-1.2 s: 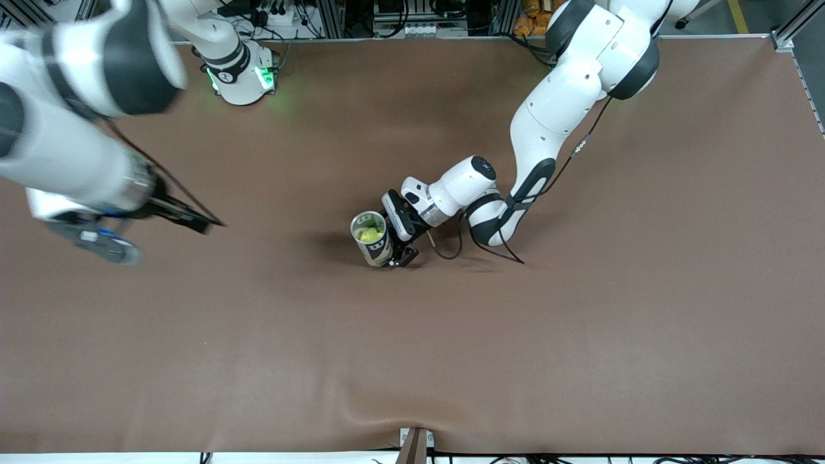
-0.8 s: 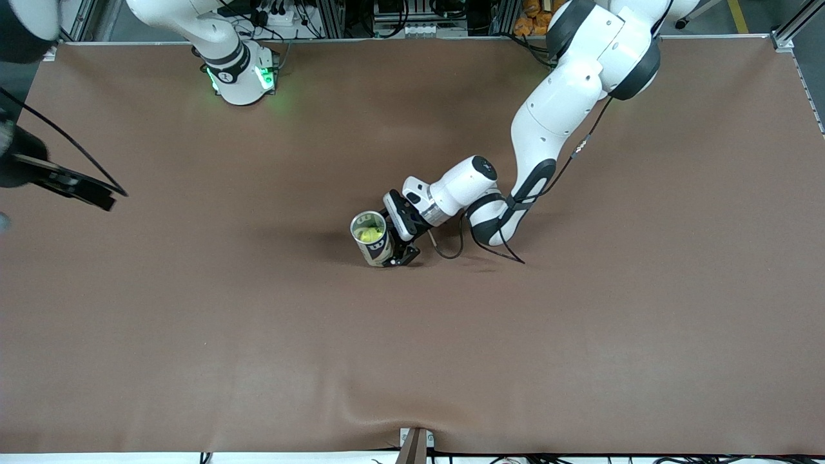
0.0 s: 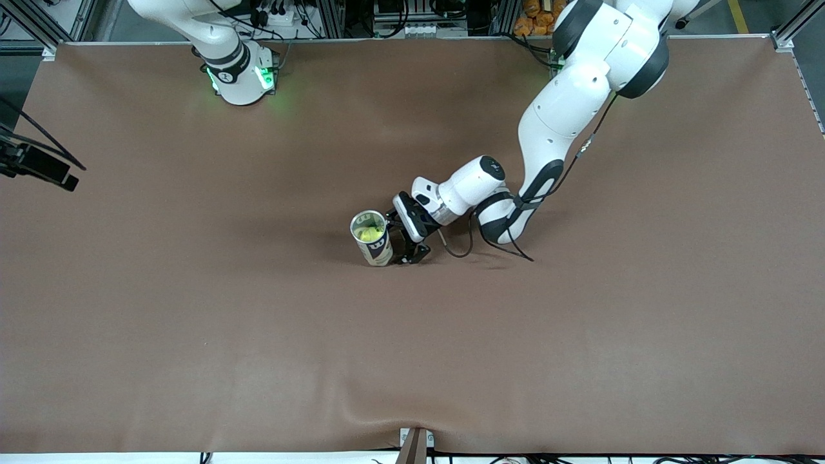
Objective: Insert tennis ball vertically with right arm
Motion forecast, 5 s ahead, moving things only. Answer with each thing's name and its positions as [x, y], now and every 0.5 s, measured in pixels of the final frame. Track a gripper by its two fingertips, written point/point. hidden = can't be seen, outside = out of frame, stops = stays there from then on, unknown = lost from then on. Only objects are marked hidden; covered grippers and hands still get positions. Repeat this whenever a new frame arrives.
robot's left gripper: [380, 233]/[394, 262] [398, 231]/[414, 260] [409, 226]/[427, 254] [423, 233]/[445, 260] [449, 236]/[477, 261] [491, 228]/[524, 250] [510, 225]/[548, 245] [513, 227]/[553, 245] [513, 237]/[555, 252] [510, 249]/[552, 260] [532, 252]/[576, 259]
robot's right gripper: [20, 173]/[74, 186] [46, 169]/[101, 173] [40, 154]/[95, 151] [37, 158]/[92, 156] [39, 157]/[94, 155] [37, 158]/[92, 155] [26, 157]/[82, 154] [35, 169]/[88, 167] [31, 168]/[84, 167] [35, 167]/[87, 165] [3, 159]/[59, 159]

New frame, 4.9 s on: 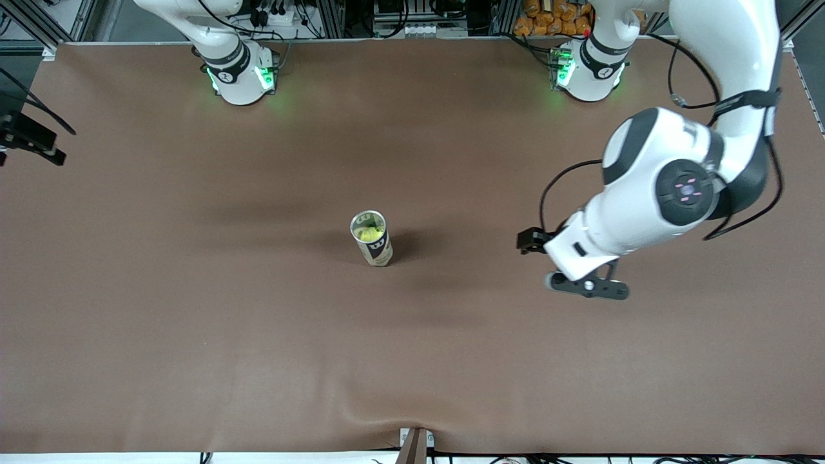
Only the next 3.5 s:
robot's left gripper: [525, 251]/[569, 258] [598, 246]/[646, 246] [641, 212]/[691, 210] [686, 151]/[739, 147] [681, 117]/[736, 115] [681, 123]/[736, 120] stops
robot's right gripper: [8, 162]/[63, 161] [15, 155]/[69, 157] [22, 136]/[76, 139] [18, 136]/[72, 140] [21, 141]/[75, 145] stops

